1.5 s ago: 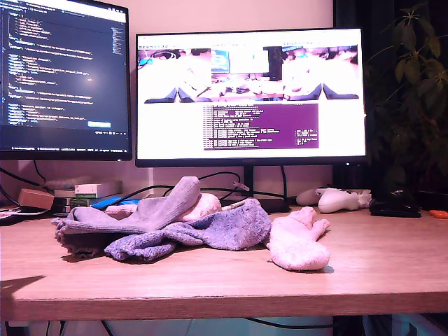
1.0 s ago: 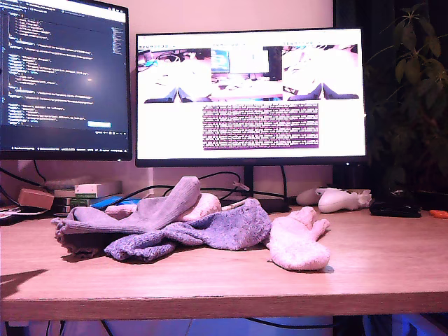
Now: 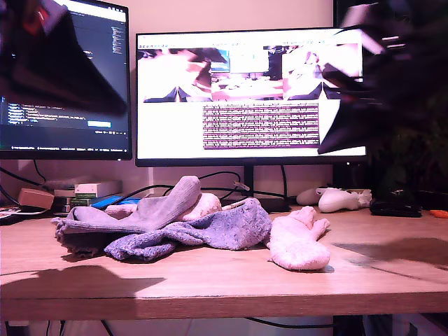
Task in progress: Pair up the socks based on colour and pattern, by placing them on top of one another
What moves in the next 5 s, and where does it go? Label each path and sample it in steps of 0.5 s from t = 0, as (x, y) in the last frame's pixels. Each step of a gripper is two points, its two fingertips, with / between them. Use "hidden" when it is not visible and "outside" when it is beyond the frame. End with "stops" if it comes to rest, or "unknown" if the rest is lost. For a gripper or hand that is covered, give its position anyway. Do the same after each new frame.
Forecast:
fluffy pink sock: (298, 242) (300, 243) (302, 244) (333, 249) (354, 251) stops
left gripper: (122, 114)/(126, 108) (121, 119)/(125, 113) (119, 125)/(125, 118) (119, 127)/(125, 120) (119, 127)/(125, 120) (119, 127)/(125, 120) (119, 127)/(125, 120) (118, 130)/(123, 123) (113, 137)/(119, 130) (112, 139)/(118, 132) (105, 149)/(111, 142)
right gripper: (318, 151)/(321, 154) (307, 186)/(312, 189) (296, 221)/(303, 224) (321, 237)/(329, 241) (337, 234)/(350, 235) (283, 162)/(287, 165) (245, 131)/(250, 134) (212, 178)/(217, 182) (202, 188)/(216, 190) (199, 200)/(214, 201) (199, 200)/(204, 202)

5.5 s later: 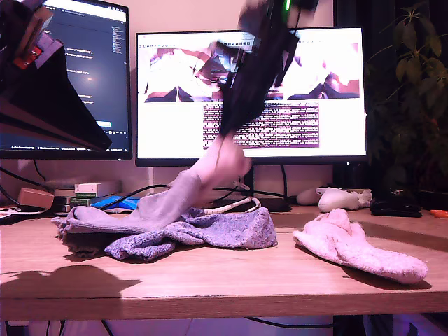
fluffy pink sock: (354, 251) (354, 251) (354, 251) (354, 251) (354, 251) (354, 251) (354, 251) (356, 252) (364, 255) stops
fluffy pink sock: (210, 174) (288, 162) (326, 157) (326, 112) (330, 107) (351, 121) (348, 155) (344, 190) (346, 217) (375, 190) (383, 220)
right gripper: (221, 134)/(225, 136) (282, 111)/(286, 112) (321, 116)/(326, 117) (316, 65)/(321, 66) (327, 54)/(332, 55) (349, 64)/(354, 65) (339, 98)/(345, 99) (332, 141)/(339, 143) (341, 194)/(347, 195) (367, 157)/(374, 158) (397, 192)/(404, 193)

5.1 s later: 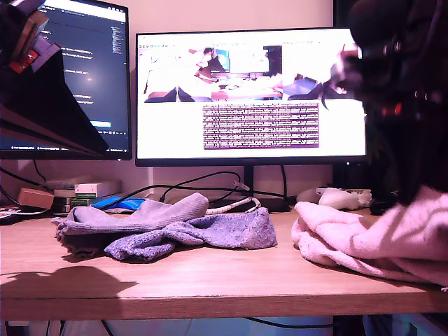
fluffy pink sock: (365, 256) (365, 256) (368, 258) (371, 257) (377, 250) (382, 244) stops
fluffy pink sock: (384, 230) (384, 231) (382, 233) (380, 233) (375, 228) (371, 224) stops
left gripper: (102, 155)/(109, 148) (102, 155)/(108, 148) (100, 155)/(106, 148) (97, 152)/(103, 145) (92, 144)/(97, 137) (87, 135)/(92, 129) (79, 212)/(84, 208) (87, 232)/(97, 226) (90, 203)/(105, 196) (94, 204)/(101, 200) (81, 257)/(94, 254)
right gripper: (402, 204)/(410, 204) (400, 202)/(424, 198) (371, 233)/(385, 233) (353, 243)/(362, 244) (353, 219)/(363, 219) (352, 195)/(363, 195) (311, 147)/(315, 150) (294, 148)/(299, 151) (297, 148)/(301, 152) (294, 147)/(299, 150) (288, 145)/(293, 148)

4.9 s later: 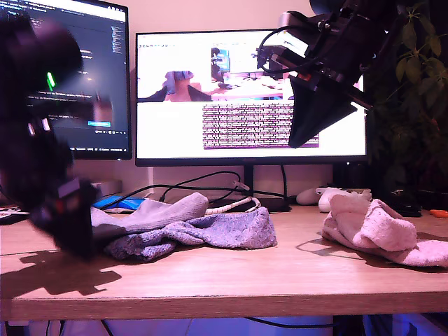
lilac ribbed sock: (130, 220) (130, 220) (132, 220) (145, 200) (185, 187) (229, 219) (253, 234) stops
left gripper: (83, 259)/(95, 255) (77, 251)/(91, 247) (82, 216)/(88, 213) (121, 166)/(127, 163) (180, 133)/(185, 130) (244, 180)/(250, 176) (257, 194)/(278, 188) (202, 181)/(224, 176) (170, 182)/(188, 176) (167, 184)/(185, 179) (167, 180)/(185, 176)
right gripper: (289, 145)/(294, 148) (283, 145)/(288, 148) (283, 145)/(288, 148) (284, 145)/(290, 148) (292, 148)/(297, 151) (312, 150)/(317, 154) (313, 151)/(318, 154) (295, 160)/(315, 161) (265, 196)/(283, 215) (251, 199)/(274, 211) (263, 213)/(273, 218)

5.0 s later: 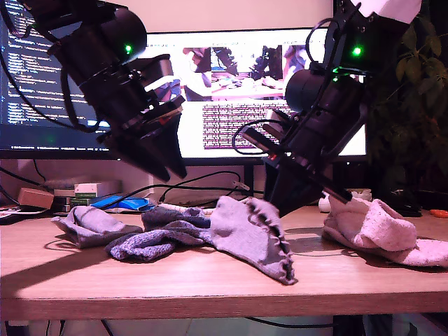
lilac ribbed sock: (252, 237) (265, 225) (278, 213) (290, 210) (294, 234) (296, 236) (298, 232) (299, 222) (300, 212) (288, 235) (286, 249)
lilac ribbed sock: (94, 228) (73, 229) (52, 231) (35, 232) stops
purple speckled knit sock: (197, 234) (170, 238) (143, 242) (122, 246) stops
purple speckled knit sock: (176, 219) (152, 221) (128, 223) (109, 225) stops
left gripper: (167, 180)/(185, 176) (149, 201)/(164, 198) (131, 222)/(143, 220) (116, 239)/(126, 237) (120, 234)/(131, 232) (132, 210)/(146, 209) (139, 207)/(152, 205) (144, 204)/(157, 203) (148, 201)/(162, 201) stops
right gripper: (263, 213)/(273, 218) (267, 199)/(275, 203) (270, 185)/(277, 187) (274, 182)/(283, 184) (278, 221)/(301, 221) (285, 236)/(311, 238) (306, 244)/(326, 247) (302, 215)/(316, 218) (298, 186)/(305, 188) (280, 215)/(291, 215) (265, 213)/(288, 217)

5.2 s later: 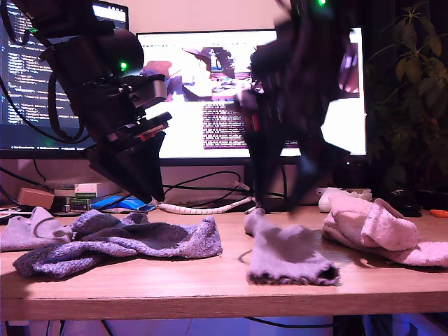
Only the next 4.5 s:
lilac ribbed sock: (34, 232) (34, 232) (34, 232) (34, 232) (34, 232) (34, 232) (35, 232) (52, 199) (76, 165) (102, 148)
left gripper: (149, 202)/(162, 201) (152, 201)/(162, 200) (105, 169)/(111, 167) (29, 179)/(37, 177) (0, 192)/(19, 190) (3, 223)/(29, 220) (16, 238)/(30, 236) (47, 191)/(53, 188) (89, 123)/(95, 119) (123, 93)/(128, 89)
right gripper: (259, 204)/(290, 211) (256, 175)/(275, 178) (260, 172)/(265, 174) (270, 174)/(275, 176) (267, 171)/(273, 174) (266, 171)/(271, 174) (264, 170)/(270, 172) (250, 159)/(254, 161) (206, 116)/(211, 122) (149, 69)/(166, 83)

